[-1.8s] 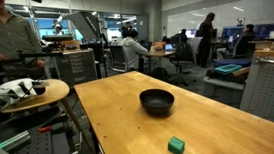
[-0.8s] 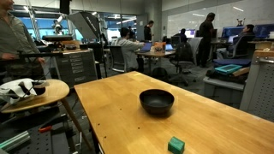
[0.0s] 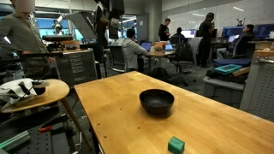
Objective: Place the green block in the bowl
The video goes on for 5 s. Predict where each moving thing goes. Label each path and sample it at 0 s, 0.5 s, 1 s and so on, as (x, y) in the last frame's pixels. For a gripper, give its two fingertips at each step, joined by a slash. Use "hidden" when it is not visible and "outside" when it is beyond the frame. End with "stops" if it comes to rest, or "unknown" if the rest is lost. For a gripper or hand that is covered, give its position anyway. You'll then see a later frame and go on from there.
gripper: (113, 38)/(102, 46) (136, 68)/(119, 68) (153, 90)/(134, 85) (167, 102)/(147, 96) (181, 112)/(158, 104) (181, 113)/(158, 104) (179, 121)/(156, 113) (180, 135)/(156, 125) (189, 143)/(165, 132) (192, 151)/(167, 137) outside/(168, 144)

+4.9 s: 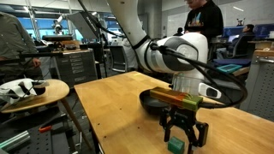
green block: (176, 145) (174, 142) (172, 138) (160, 114) (145, 90) (142, 81) (147, 85) (153, 93) (158, 101) (156, 105) (155, 107)
gripper: outside/(167, 142) outside/(170, 146) (178, 148)/(166, 140) (167, 122)/(156, 116) (148, 90)/(140, 88) (142, 81)/(136, 80) (152, 87)/(145, 86) (160, 96)/(153, 94) (161, 103)/(154, 101) (162, 103)/(150, 98) (160, 92)/(146, 88)

